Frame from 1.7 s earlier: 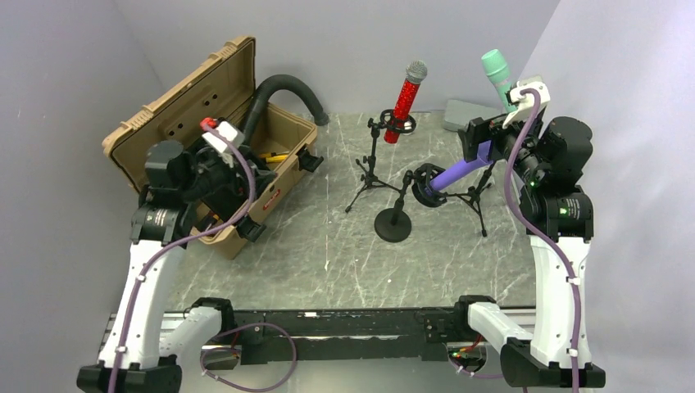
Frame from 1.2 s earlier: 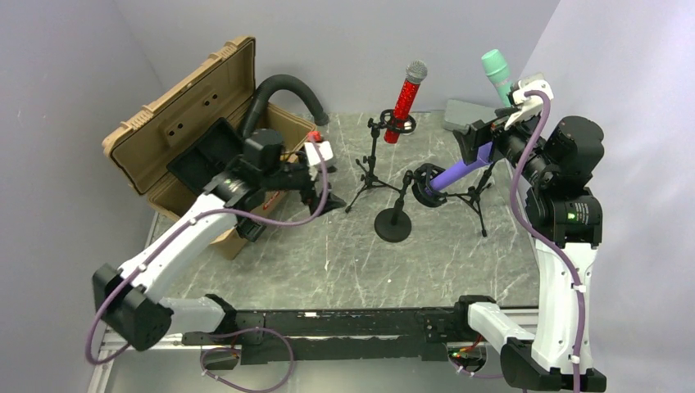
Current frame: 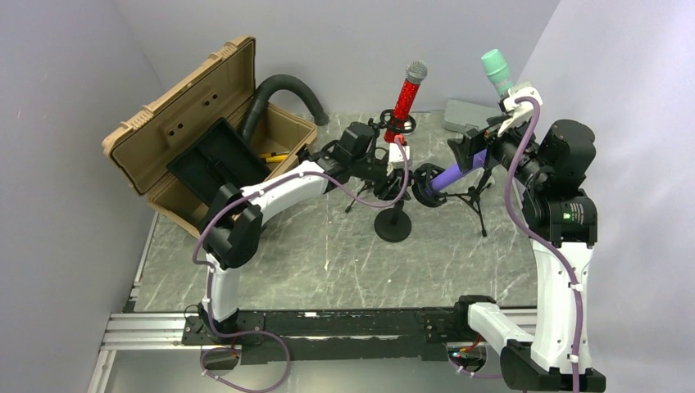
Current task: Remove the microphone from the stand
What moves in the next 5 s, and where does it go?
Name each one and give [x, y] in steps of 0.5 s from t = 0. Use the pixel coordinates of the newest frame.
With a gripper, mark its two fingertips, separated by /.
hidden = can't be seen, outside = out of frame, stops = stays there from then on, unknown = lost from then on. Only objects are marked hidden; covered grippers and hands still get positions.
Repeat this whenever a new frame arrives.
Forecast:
purple microphone: [465, 166] [463, 166] [432, 163] [401, 156] [387, 153] [391, 158] [393, 160] [395, 159] [408, 160] [427, 170] [434, 191]
black round-base microphone stand: [407, 203] [406, 203] [383, 206] [360, 204] [351, 202] stops
robot's left gripper: [411, 186]/[410, 198] [409, 194]/[409, 197] [388, 204]/[388, 207] [348, 193]/[349, 195] [347, 194]/[348, 197] [349, 197]/[350, 200] [352, 197]/[353, 199] [352, 198]/[353, 201] [352, 199]/[353, 202] [350, 196]/[351, 199] [347, 193]/[350, 202]
robot's right gripper: [450, 139]/[487, 120] [451, 142]/[489, 122] [458, 136]/[499, 115] [436, 152]/[468, 129] [390, 180]/[406, 156] [376, 177]/[386, 154] [376, 170]/[381, 158] [377, 168]/[381, 158] [390, 146]/[394, 136] [424, 150]/[434, 141] [419, 206]/[428, 202]

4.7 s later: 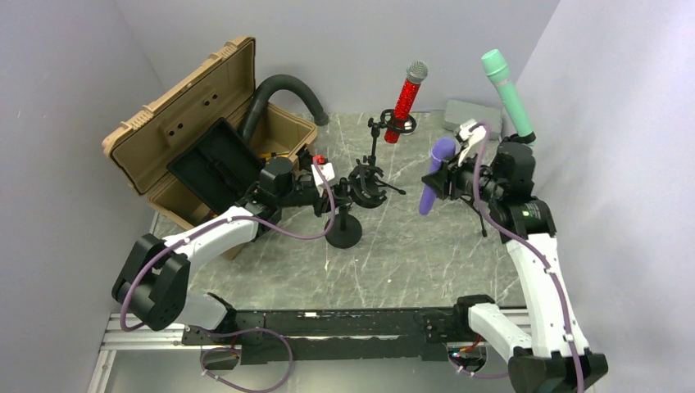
purple microphone: [437, 175] [432, 207] [430, 229] [431, 236] stops
black round-base microphone stand: [354, 204] [354, 204] [354, 204] [354, 204] [354, 204] [354, 204] [354, 204] [354, 204] [354, 203] [354, 200] [354, 183]
robot's left gripper: [350, 195]/[351, 199] [345, 189]/[351, 206] [339, 175]/[350, 205] [334, 167]/[346, 199] [331, 166]/[344, 198] [330, 175]/[341, 207] [335, 180]/[345, 211] [338, 181]/[346, 212] [346, 187]/[350, 208] [352, 192]/[353, 193] [351, 162]/[351, 163]
robot's right gripper: [424, 177]/[433, 171] [420, 216]/[428, 212] [423, 226]/[432, 225] [422, 236]/[431, 236] [420, 236]/[432, 237] [416, 232]/[437, 233] [418, 214]/[441, 211] [415, 205]/[434, 192] [407, 211]/[421, 195] [401, 207]/[413, 188] [374, 211]/[380, 187]

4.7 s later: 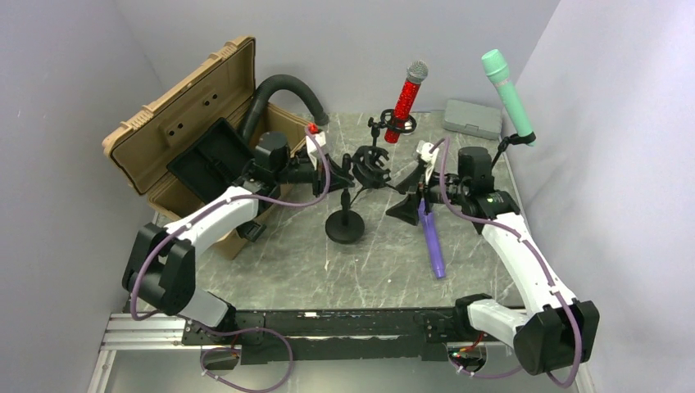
black round-base microphone stand: [355, 193] [353, 172] [353, 161] [351, 160] [353, 159] [357, 154] [362, 149] [366, 144] [363, 144] [362, 148] [362, 151]
robot's left gripper: [354, 181]/[354, 182] [347, 149]/[347, 150] [347, 143]/[347, 144] [345, 142]/[345, 142] [339, 138]/[345, 154] [340, 149]/[345, 173] [350, 162]/[350, 167] [354, 152]/[355, 152] [342, 150]/[355, 162] [346, 145]/[347, 168] [359, 160]/[358, 166]
robot's right gripper: [386, 211]/[395, 189] [363, 204]/[367, 181] [345, 197]/[347, 178] [345, 193]/[345, 191] [346, 195]/[346, 192] [348, 194]/[347, 191] [349, 190]/[349, 187] [354, 175]/[355, 173] [353, 172]/[355, 169] [349, 191]/[348, 188] [348, 189]/[348, 186]

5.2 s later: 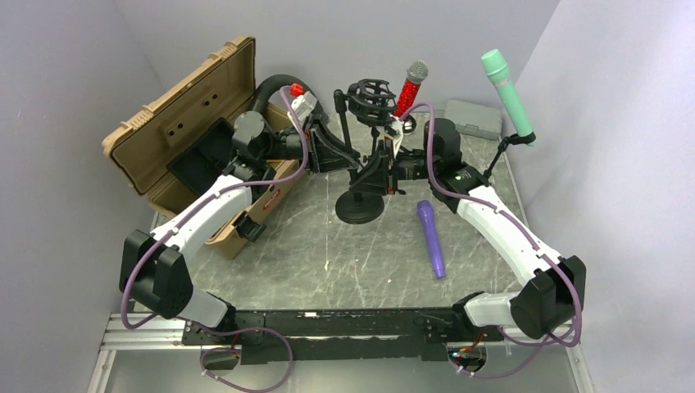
black round-base microphone stand: [363, 150] [367, 143] [368, 145] [364, 161] [366, 156] [369, 149] [356, 153] [365, 174] stops
robot's left gripper: [360, 160]/[359, 163] [362, 149]/[366, 152] [350, 145]/[368, 166] [352, 153]/[352, 184] [361, 169]/[360, 176] [361, 155]/[367, 159] [346, 148]/[361, 171] [355, 153]/[362, 177] [360, 158]/[366, 174] [370, 170]/[373, 179] [369, 171]/[371, 178]
robot's right gripper: [349, 187]/[349, 183] [356, 176]/[358, 173] [357, 180]/[359, 177] [353, 200]/[353, 196] [354, 197]/[354, 193] [358, 182]/[360, 179] [357, 185]/[358, 182] [355, 190]/[356, 187] [356, 186]/[357, 183] [358, 187]/[359, 183] [359, 192]/[360, 189]

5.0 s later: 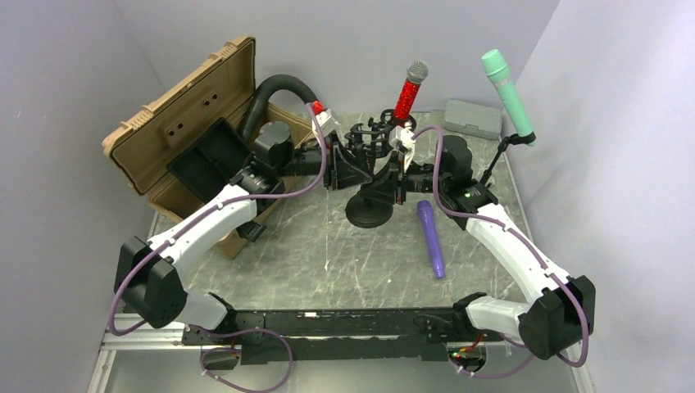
black round-base microphone stand: [368, 177] [367, 177] [348, 165] [339, 175] [336, 164] [341, 157] [347, 158] stops
robot's left gripper: [370, 171]/[371, 177] [369, 170]/[371, 176] [353, 160]/[357, 166] [342, 170]/[346, 175] [335, 159]/[339, 164] [339, 152]/[343, 158] [346, 154]/[349, 160] [352, 159]/[356, 164] [356, 156]/[360, 161] [356, 156]/[359, 161] [346, 158]/[350, 163]
robot's right gripper: [359, 192]/[360, 189] [358, 196]/[361, 184] [362, 199]/[370, 175] [372, 197]/[381, 173] [373, 200]/[382, 176] stops

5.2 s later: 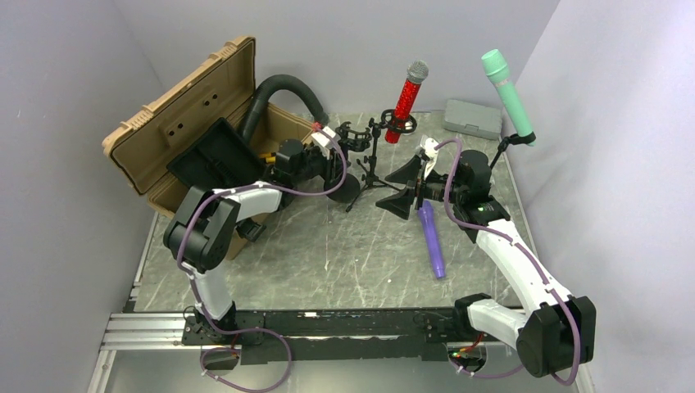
robot's left gripper: [344, 158]/[349, 163] [338, 167]/[343, 171] [339, 166]/[344, 171] [339, 165]/[348, 173] [321, 152]/[342, 167] [317, 145]/[339, 165] [308, 140]/[331, 163] [304, 142]/[327, 167] stops
robot's right gripper: [376, 202]/[385, 179] [376, 202]/[384, 179] [377, 202]/[385, 179] [378, 201]/[386, 178] [378, 202]/[386, 178] [377, 193]/[388, 172] [375, 169]/[390, 153] [371, 155]/[384, 145] [368, 149]/[376, 141] [366, 144]/[368, 142] [368, 150]/[369, 149]

